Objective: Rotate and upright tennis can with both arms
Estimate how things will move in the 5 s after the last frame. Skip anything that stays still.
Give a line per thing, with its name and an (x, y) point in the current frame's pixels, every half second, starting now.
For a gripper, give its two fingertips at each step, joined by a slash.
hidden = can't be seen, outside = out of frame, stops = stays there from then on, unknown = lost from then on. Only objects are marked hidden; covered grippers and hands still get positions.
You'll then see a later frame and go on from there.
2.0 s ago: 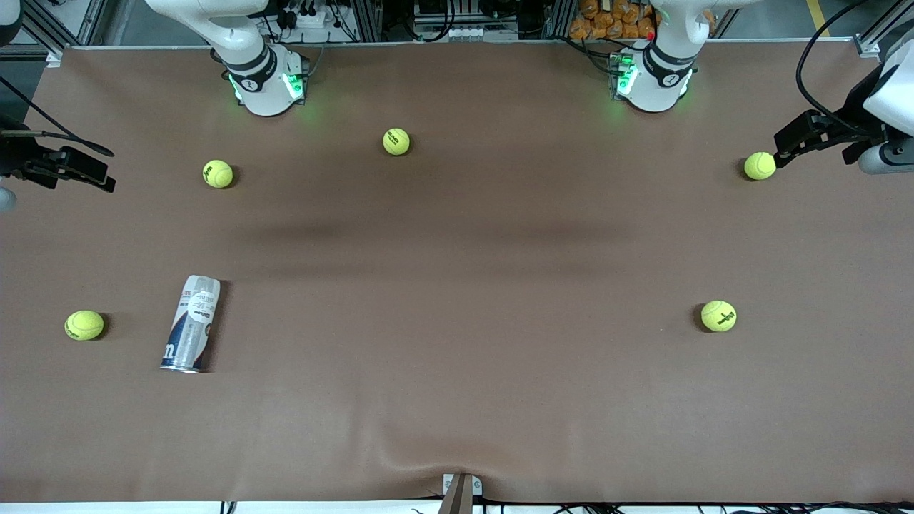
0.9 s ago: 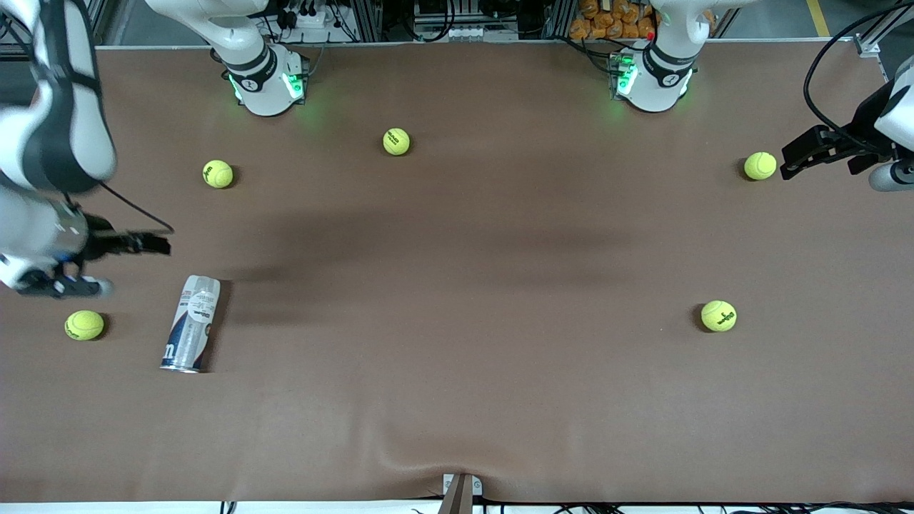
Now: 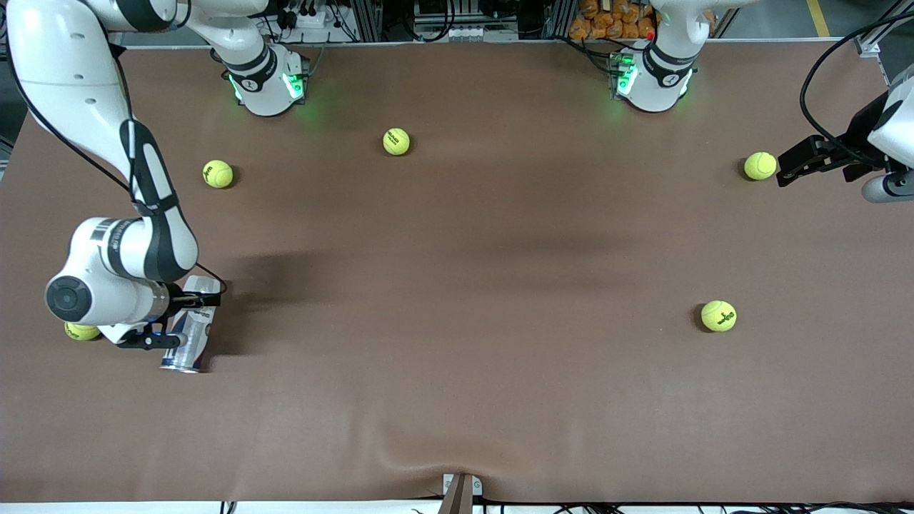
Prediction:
white and blue tennis can: (191, 324) (193, 325) (211, 337) (305, 333) (409, 296) (440, 274) (441, 276) (441, 276) (441, 275) (441, 274) (441, 260)
robot's left gripper: (782, 182)/(843, 176) (786, 182)/(848, 176) (786, 182)/(847, 176) (786, 183)/(847, 177) (785, 184)/(846, 178) (785, 187)/(845, 181) (782, 188)/(841, 183) (694, 213)/(735, 213) (584, 267)/(609, 262) (518, 281)/(529, 270) (501, 275)/(505, 270)
robot's right gripper: (177, 300)/(215, 300) (180, 309)/(216, 308) (190, 328)/(217, 318) (280, 339)/(298, 311) (406, 303)/(407, 269) (433, 290)/(429, 257) (436, 296)/(432, 261) (412, 293)/(414, 253) (279, 341)/(308, 303) (164, 271)/(215, 251) (115, 215)/(172, 210)

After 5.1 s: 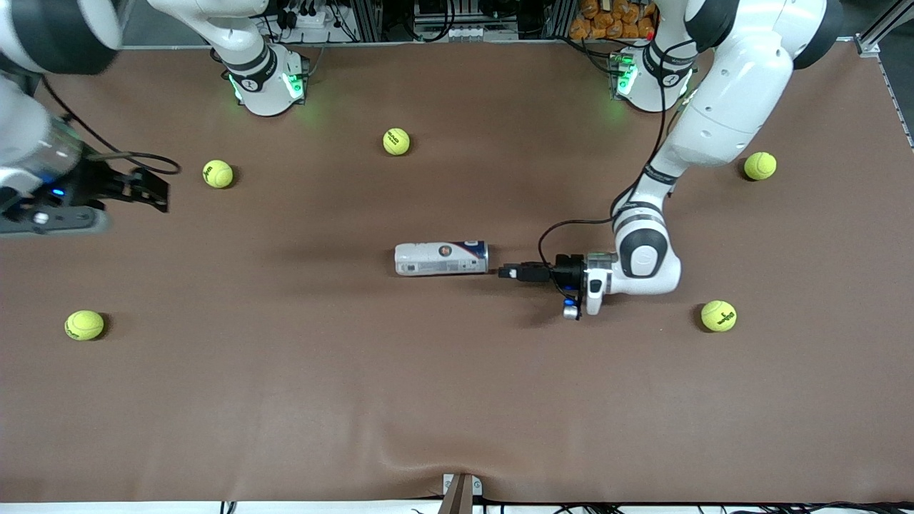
white and blue tennis can: (441, 258) (441, 241) (441, 236) (441, 246) (440, 250) (439, 255) (437, 266) (442, 273) (457, 280) (462, 278) (455, 273)
robot's left gripper: (498, 272)/(503, 268) (496, 260)/(501, 256) (492, 249)/(498, 245) (485, 243)/(490, 239) (480, 250)/(485, 247) (468, 260)/(472, 256) (470, 283)/(471, 282) (470, 287)/(471, 287) (464, 281)/(466, 281) (448, 266)/(450, 267) (434, 261)/(444, 263)
robot's right gripper: (105, 210)/(163, 206) (68, 176)/(125, 174) (68, 169)/(124, 168) (63, 168)/(119, 168) (56, 170)/(111, 171) (55, 171)/(111, 173) (54, 172)/(110, 173) (53, 171)/(108, 173) (43, 170)/(98, 173) stops

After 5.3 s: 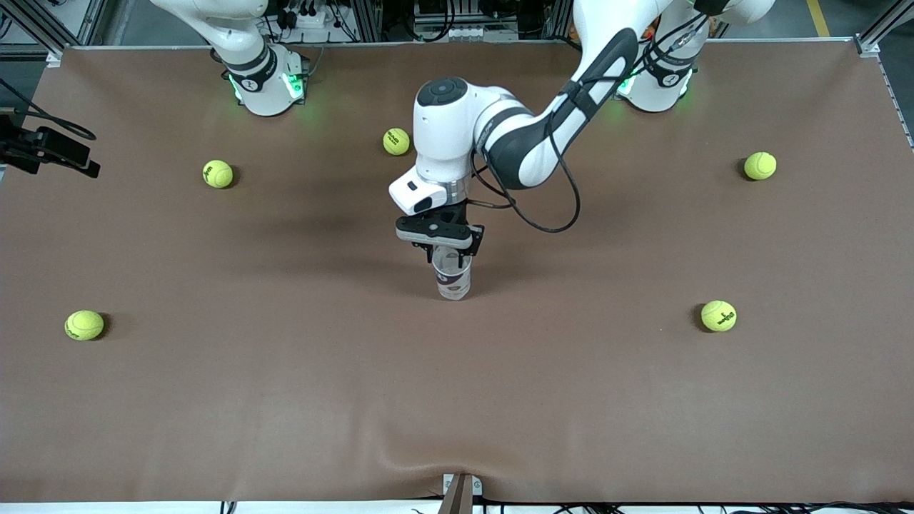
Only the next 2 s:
robot's left gripper: (431, 259)/(460, 263) (474, 254)/(527, 251) (663, 256)/(725, 246) (774, 230)/(836, 222) (763, 210)/(820, 203)

